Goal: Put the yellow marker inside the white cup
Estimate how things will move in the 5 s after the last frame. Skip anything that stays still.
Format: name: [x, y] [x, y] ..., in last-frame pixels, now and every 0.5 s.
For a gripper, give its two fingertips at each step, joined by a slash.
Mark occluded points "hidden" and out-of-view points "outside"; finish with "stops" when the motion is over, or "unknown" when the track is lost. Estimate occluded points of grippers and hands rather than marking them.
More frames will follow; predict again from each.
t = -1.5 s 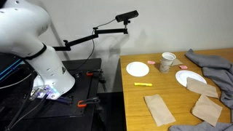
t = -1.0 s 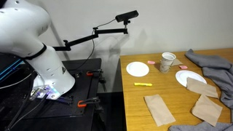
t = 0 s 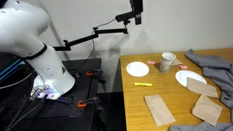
yellow marker: [143, 84] [143, 84] [143, 84] [143, 84] [143, 84] [143, 84] [143, 84] [143, 84] [143, 84] [143, 84] [149, 83]
gripper: [139, 24]/[136, 17] [135, 39]/[133, 31] [137, 52]/[135, 43] [137, 63]/[135, 53] [138, 71]/[136, 62] [139, 78]/[137, 69] [142, 81]/[140, 72] [143, 84]/[142, 75] [144, 87]/[143, 79] [145, 87]/[144, 82] [150, 85]/[149, 83]

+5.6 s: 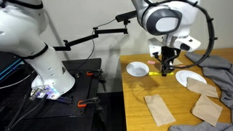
yellow marker: [161, 74] [173, 62] [175, 58] [174, 57] [173, 51] [173, 44] [172, 39] [171, 33] [170, 29] [171, 31] [168, 36]
gripper: [164, 76]/[163, 74] [176, 65]/[174, 62] [179, 60]/[177, 58] [179, 60]/[177, 57] [177, 52]/[174, 50] [176, 44]/[173, 43] [176, 39]/[173, 38] [175, 32]/[171, 32] [172, 26]/[169, 25] [173, 27]/[170, 27] [171, 30]/[167, 30]

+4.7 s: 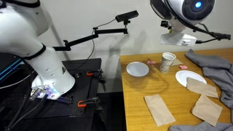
yellow marker: [171, 33] [166, 39] [162, 44] hidden hidden hidden hidden hidden hidden hidden hidden
gripper: [173, 28]/[170, 28] [168, 31]/[165, 31] [164, 35]/[161, 35] [165, 39]/[162, 39] [168, 41]/[165, 41] [169, 44]/[166, 44] [170, 46]/[167, 46] [170, 48]/[167, 47] [172, 50]/[169, 49] [171, 52]/[168, 51] [172, 53]/[166, 52]

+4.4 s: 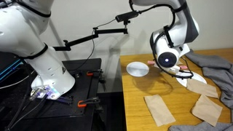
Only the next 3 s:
gripper: [171, 51]/[169, 51] [171, 53]/[167, 52] [178, 54]/[165, 51] [194, 45]/[178, 44] [203, 32]/[183, 32] [199, 17]/[178, 18] [194, 10]/[173, 12]

